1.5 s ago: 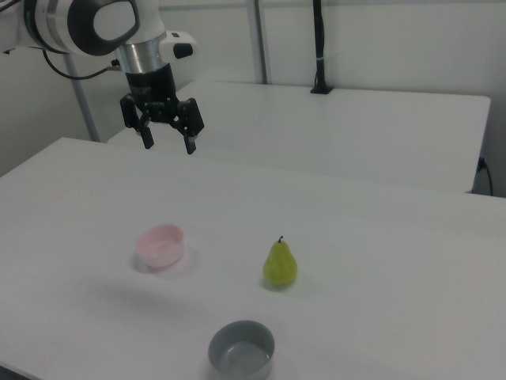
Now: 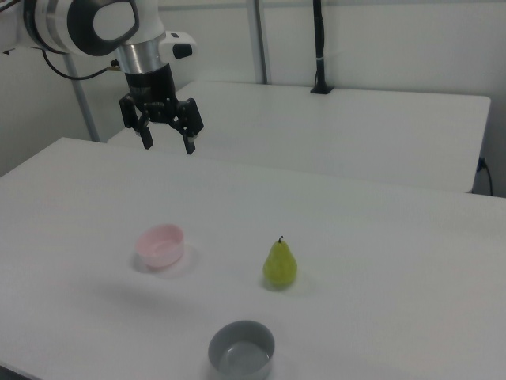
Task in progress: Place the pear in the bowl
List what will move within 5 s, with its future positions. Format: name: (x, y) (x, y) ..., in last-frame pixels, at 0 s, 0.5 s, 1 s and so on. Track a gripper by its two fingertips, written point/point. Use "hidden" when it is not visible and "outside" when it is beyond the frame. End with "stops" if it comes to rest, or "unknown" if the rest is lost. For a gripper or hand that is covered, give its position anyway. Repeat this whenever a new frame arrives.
green pear: (280, 264) (280, 264) (280, 264) (280, 264) (281, 265) (282, 265) (277, 259) (230, 211) (185, 170) (157, 180) (145, 197)
gripper: (190, 152)/(152, 147) (195, 152)/(155, 149) (235, 167)/(188, 170) (289, 206)/(245, 204) (306, 244)/(266, 239) (303, 265)/(265, 258) (294, 266)/(270, 262) (265, 211)/(239, 208) (199, 171)/(171, 169) (155, 166)/(129, 164) (154, 204)/(130, 202)

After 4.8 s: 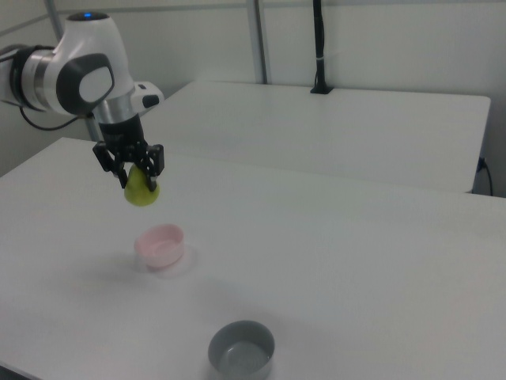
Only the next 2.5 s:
green pear: (142, 185) (149, 212) (154, 233) (155, 237) stops
gripper: (152, 189)/(127, 187) (160, 221)/(138, 218) (166, 236)/(144, 233) (174, 230)/(143, 223) (167, 179)/(133, 173) (179, 159)/(145, 151)

